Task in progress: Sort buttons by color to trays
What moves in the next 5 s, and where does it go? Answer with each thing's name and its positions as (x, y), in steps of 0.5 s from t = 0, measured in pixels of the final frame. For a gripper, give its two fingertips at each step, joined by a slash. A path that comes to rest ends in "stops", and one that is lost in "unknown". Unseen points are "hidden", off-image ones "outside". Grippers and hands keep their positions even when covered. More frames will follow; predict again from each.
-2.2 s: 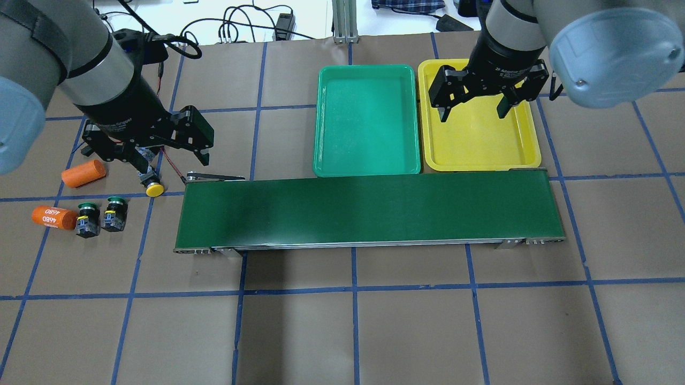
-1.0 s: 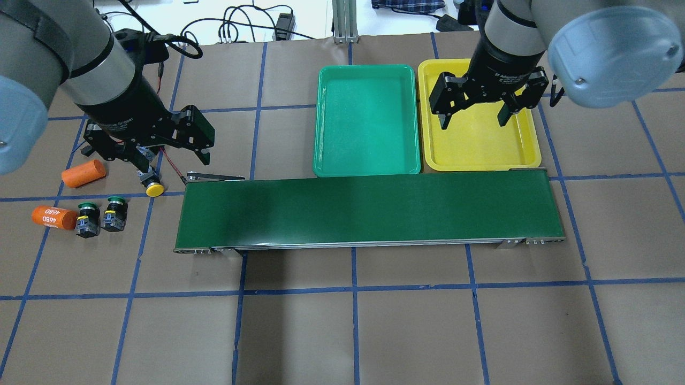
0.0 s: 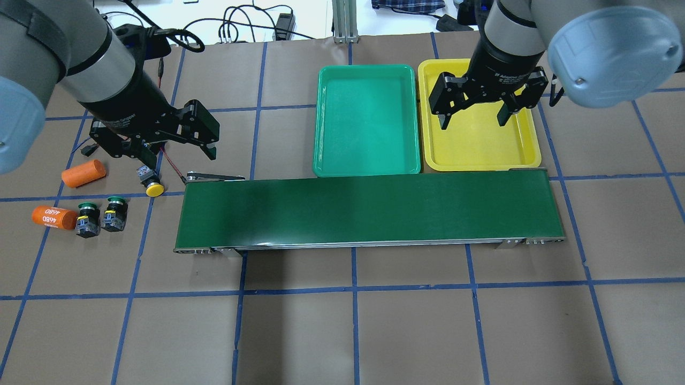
robot's left gripper: (158, 164)/(212, 156) (145, 164)/(199, 154) (113, 162)/(165, 148) (67, 144)/(113, 130) (46, 155)/(86, 141) (55, 160)/(92, 151) (59, 168)/(95, 159) (51, 171)/(88, 163) (57, 169)/(93, 160) (60, 171)/(95, 162) (63, 173)/(97, 164)

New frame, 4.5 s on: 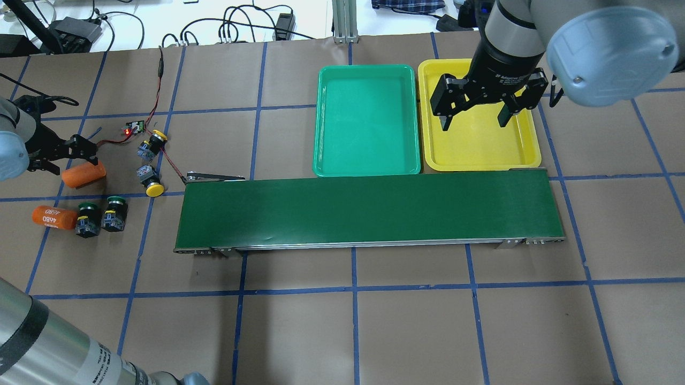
plain orange cylinder: (84, 173) (82, 171) (81, 170) (80, 168) (119, 147) (157, 161) (182, 184) (195, 197) (203, 208) (209, 208) (216, 207)
robot's left gripper: (60, 171)/(95, 162) (63, 173)/(98, 164) (66, 176)/(100, 167) (63, 166)/(96, 159) (87, 136)/(122, 131) (146, 160)/(182, 157) (171, 186)/(207, 185) (181, 198)/(216, 197) (181, 206)/(219, 206) (175, 197)/(215, 195) (101, 174)/(145, 169)
robot's right gripper: (446, 125)/(498, 122) (446, 125)/(498, 122) (446, 125)/(498, 122) (446, 126)/(498, 123) (446, 127)/(497, 124) (445, 112)/(496, 109) (452, 108)/(504, 104) (457, 108)/(510, 103) (470, 93)/(524, 87) (473, 87)/(528, 80) (468, 90)/(522, 83)

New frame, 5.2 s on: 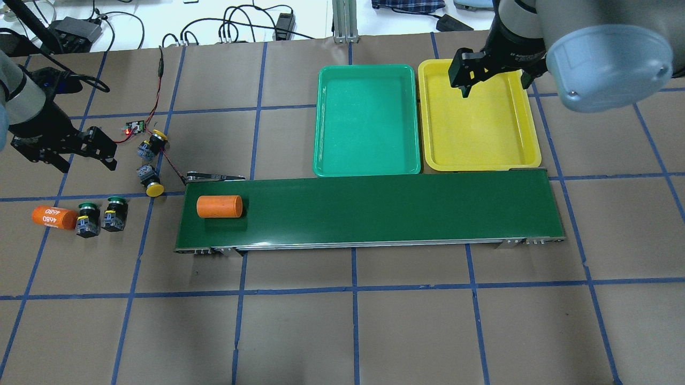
plain orange cylinder: (219, 206) (224, 206) (233, 206) (241, 206) (248, 205) (255, 205) (264, 205) (271, 205) (281, 204) (288, 204) (296, 204)
orange cylinder marked 4680: (55, 217) (55, 217) (55, 217) (55, 217) (55, 217) (55, 217) (55, 217) (55, 217) (53, 216) (50, 212) (49, 198)
robot's left gripper: (71, 170)/(115, 167) (37, 177)/(75, 180) (30, 190)/(64, 197) (32, 200)/(64, 206) (35, 203)/(66, 209) (35, 206)/(67, 211) (34, 208)/(66, 214) (36, 210)/(68, 215) (39, 213)/(70, 218) (39, 216)/(68, 221) (31, 198)/(63, 202)

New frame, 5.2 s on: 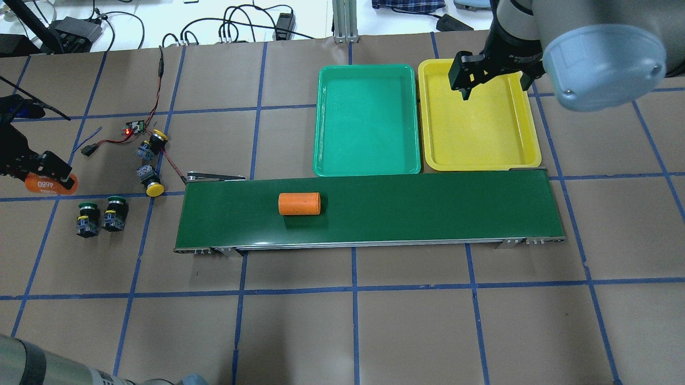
plain orange cylinder: (300, 203) (308, 204) (313, 204) (322, 204) (331, 204) (338, 204) (345, 203) (355, 203) (363, 202) (370, 202) (378, 202)
orange cylinder marked 4680: (51, 183) (107, 165) (149, 173) (174, 189) (196, 204) (200, 206) (204, 208) (214, 208) (221, 207) (228, 207) (234, 207)
robot's left gripper: (38, 182)/(72, 184) (93, 169)/(131, 165) (150, 192)/(189, 186) (176, 209)/(212, 203) (181, 208)/(216, 205) (179, 210)/(217, 207) (166, 197)/(206, 193) (95, 179)/(137, 174) (38, 186)/(77, 185) (41, 206)/(73, 204) (56, 209)/(85, 207)

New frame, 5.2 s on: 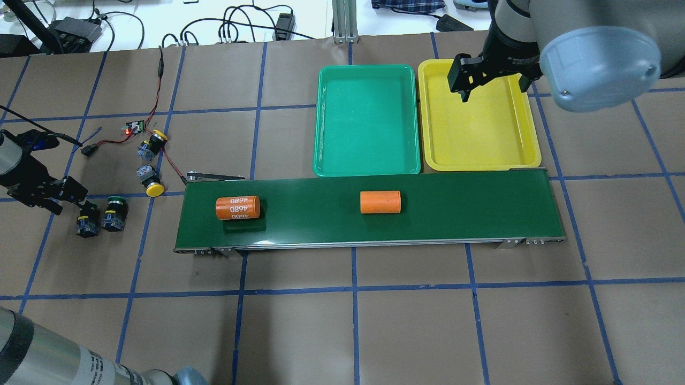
plain orange cylinder: (381, 202) (389, 202) (396, 201) (404, 201) (409, 201) (417, 201) (425, 200) (431, 200) (438, 200) (446, 200) (455, 199)
orange cylinder marked 4680: (238, 207) (245, 207) (252, 207) (260, 207) (265, 207) (274, 207) (281, 206) (287, 206) (293, 206) (302, 206) (310, 206)
green push button: (88, 220) (88, 220) (80, 214) (80, 193) (115, 183) (170, 190) (192, 203) (194, 205) (204, 205) (214, 205) (222, 205)
robot's left gripper: (61, 212)/(89, 209) (74, 221)/(98, 218) (79, 215)/(90, 214) (73, 186)/(84, 184) (123, 172)/(136, 169) (184, 192)/(198, 191) (184, 203)/(198, 203) (191, 205)/(207, 204) (168, 195)/(209, 192) (91, 188)/(133, 182) (74, 202)/(113, 197)

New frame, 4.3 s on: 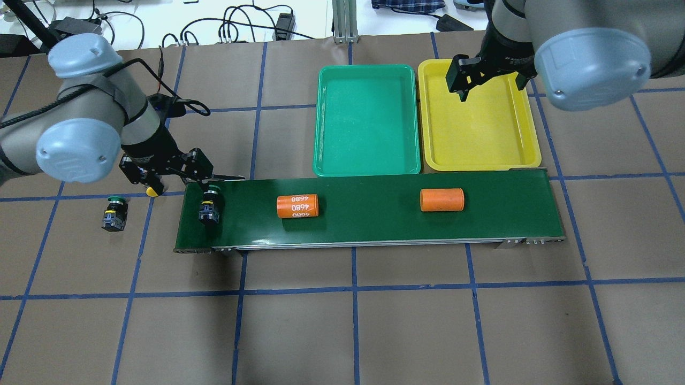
plain orange cylinder: (442, 200) (451, 200) (460, 199) (469, 199) (476, 199) (484, 199) (492, 198) (499, 198) (506, 198) (514, 197) (522, 197)
orange cylinder marked 4680: (298, 206) (306, 206) (315, 206) (323, 205) (330, 205) (338, 205) (345, 205) (353, 204) (360, 204) (368, 204) (375, 203)
green push button: (210, 205) (218, 205) (226, 205) (234, 205) (242, 205) (250, 205) (256, 204) (264, 204) (271, 204) (278, 204) (285, 203)
green push button: (115, 214) (115, 214) (115, 214) (116, 210) (120, 196) (124, 181) (156, 186) (174, 197) (184, 198) (193, 203) (202, 207)
robot's left gripper: (131, 185)/(174, 180) (74, 192)/(115, 187) (78, 213)/(115, 208) (91, 219)/(125, 214) (107, 217)/(121, 216) (114, 189)/(127, 188) (152, 189)/(165, 189) (169, 203)/(182, 202) (180, 202)/(193, 201) (186, 212)/(200, 210) (165, 203)/(202, 199)

